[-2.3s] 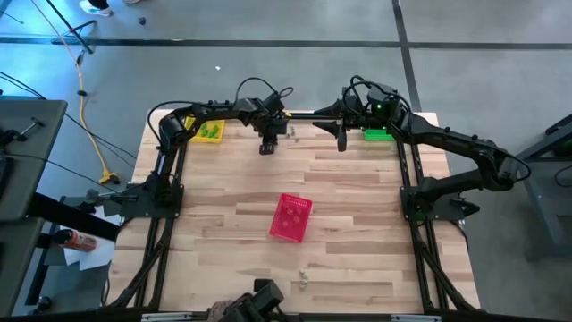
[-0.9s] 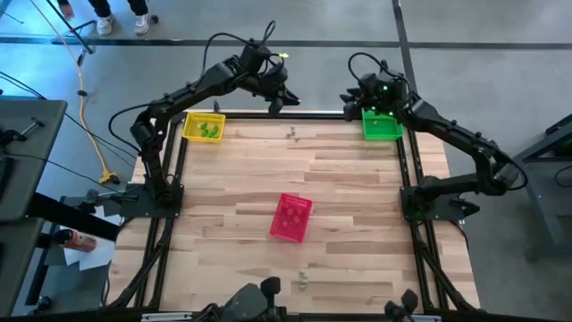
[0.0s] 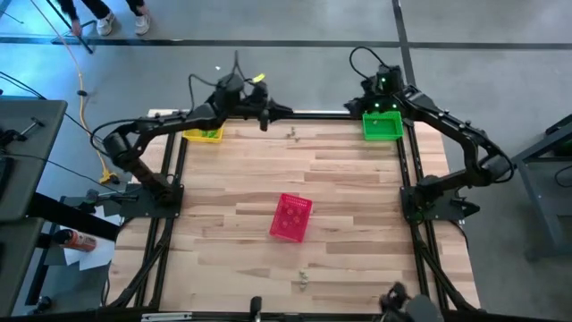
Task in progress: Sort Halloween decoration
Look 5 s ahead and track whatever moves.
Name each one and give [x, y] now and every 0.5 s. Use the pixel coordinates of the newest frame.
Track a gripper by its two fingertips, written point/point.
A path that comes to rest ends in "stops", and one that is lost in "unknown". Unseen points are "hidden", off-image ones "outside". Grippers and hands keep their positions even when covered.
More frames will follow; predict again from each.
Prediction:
robot's left gripper: [293, 111]/[293, 112] [292, 108]/[292, 108] [294, 110]/[294, 110] [296, 115]/[296, 115] [296, 115]/[296, 115] [296, 115]/[296, 115] [296, 114]/[296, 113] [294, 111]/[294, 109] [289, 104]/[288, 103] [271, 119]/[273, 119] [251, 141]/[252, 149]
robot's right gripper: [343, 106]/[348, 103] [304, 120]/[305, 110] [293, 116]/[297, 101] [289, 121]/[291, 105] [288, 121]/[290, 108] [289, 118]/[290, 111] [289, 115]/[290, 110] [289, 115]/[290, 111] [293, 109]/[294, 104] [304, 108]/[309, 95] [309, 105]/[315, 94]

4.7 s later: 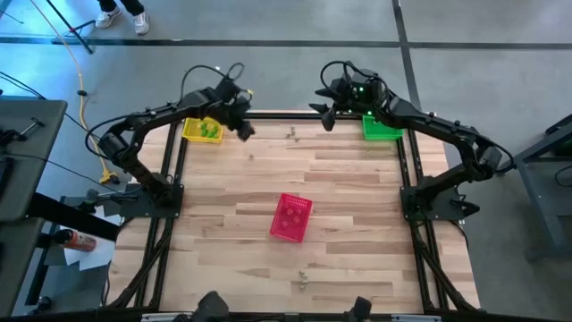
robot's left gripper: [252, 131]/[255, 134] [250, 146]/[252, 155] [249, 150]/[252, 159] [250, 152]/[252, 158] [253, 153]/[254, 154] [268, 125]/[269, 126] [282, 111]/[282, 111] [288, 116]/[288, 116] stops
robot's right gripper: [309, 105]/[314, 94] [310, 107]/[316, 96] [310, 108]/[316, 97] [310, 108]/[316, 97] [310, 108]/[316, 97] [301, 114]/[304, 102] [291, 125]/[293, 109] [288, 127]/[290, 110] [285, 126]/[287, 111] [283, 121]/[284, 113] [283, 121]/[284, 113]

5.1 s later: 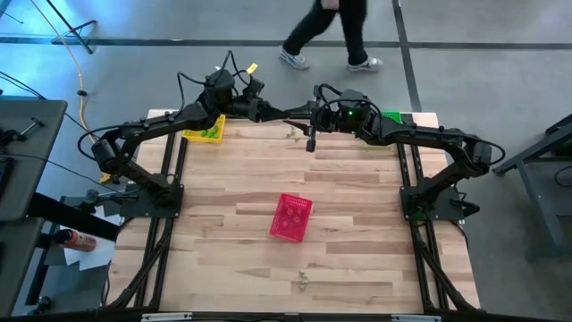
small gray skull: [289, 115] hidden hidden [287, 109] [290, 103] [313, 90] [336, 81] hidden hidden hidden hidden
robot's left gripper: [289, 115]/[289, 115] [289, 116]/[289, 116] [289, 115]/[289, 115] [285, 112]/[285, 112] [282, 109]/[282, 109] [273, 107]/[273, 108] [270, 110]/[271, 111] stops
robot's right gripper: [283, 121]/[284, 113] [283, 119]/[284, 115] [284, 117]/[284, 115] [286, 113]/[286, 111] [288, 106]/[289, 104] [309, 84]/[310, 83] [344, 85]/[345, 84] [379, 102]/[380, 102] [377, 117]/[378, 117] [373, 127]/[374, 127] [371, 125]/[376, 126]

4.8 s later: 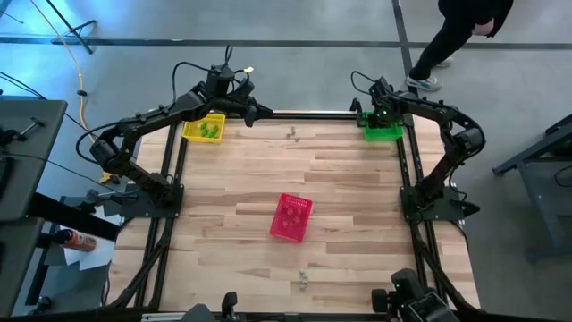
robot's left gripper: [272, 113]/[273, 114] [270, 109]/[271, 111] [257, 93]/[258, 95] [258, 95]/[259, 98] [270, 146]/[271, 148] [256, 203]/[256, 203] [228, 211]/[228, 211] [222, 209]/[222, 209] stops
robot's right gripper: [371, 126]/[375, 126] [369, 109]/[376, 109] [342, 71]/[347, 68] [319, 101]/[321, 95] [317, 183]/[315, 174] [318, 268]/[313, 257] [298, 302]/[300, 295] [294, 284]/[304, 280] [297, 276]/[307, 272] stops

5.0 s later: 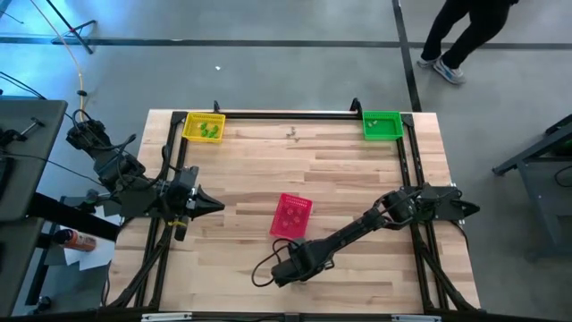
robot's left gripper: [224, 207]/[224, 207] [224, 207]/[224, 207] [224, 207]/[224, 207] [224, 207]/[224, 207] [224, 207]/[224, 207] [223, 212]/[223, 212] [234, 183]/[234, 183] [267, 148]/[267, 148] [275, 139]/[275, 139] [274, 156]/[274, 156] [271, 128]/[271, 128]
robot's right gripper: [298, 272]/[305, 270] [301, 271]/[303, 270] [301, 270]/[303, 270] [299, 270]/[301, 270] [295, 271]/[297, 270] [288, 231]/[290, 230] [304, 158]/[305, 157] [304, 141]/[304, 139] [304, 137]/[305, 135] [333, 100]/[334, 99] [376, 73]/[378, 72]

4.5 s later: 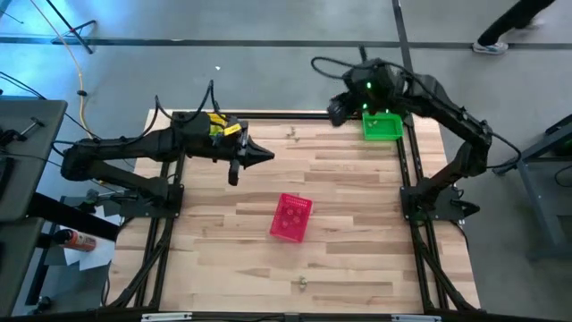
robot's left gripper: [274, 156]/[274, 156] [271, 128]/[271, 128] [265, 121]/[265, 121] [260, 114]/[260, 114] stops
robot's right gripper: [333, 100]/[334, 99] [376, 73]/[378, 72] [384, 93]/[386, 93] [381, 121]/[383, 121] [382, 125]/[383, 125] [380, 127]/[382, 127] [380, 127]/[381, 127] [376, 127]/[382, 127] [372, 111]/[379, 112] [323, 79]/[325, 77] [297, 122]/[294, 116]

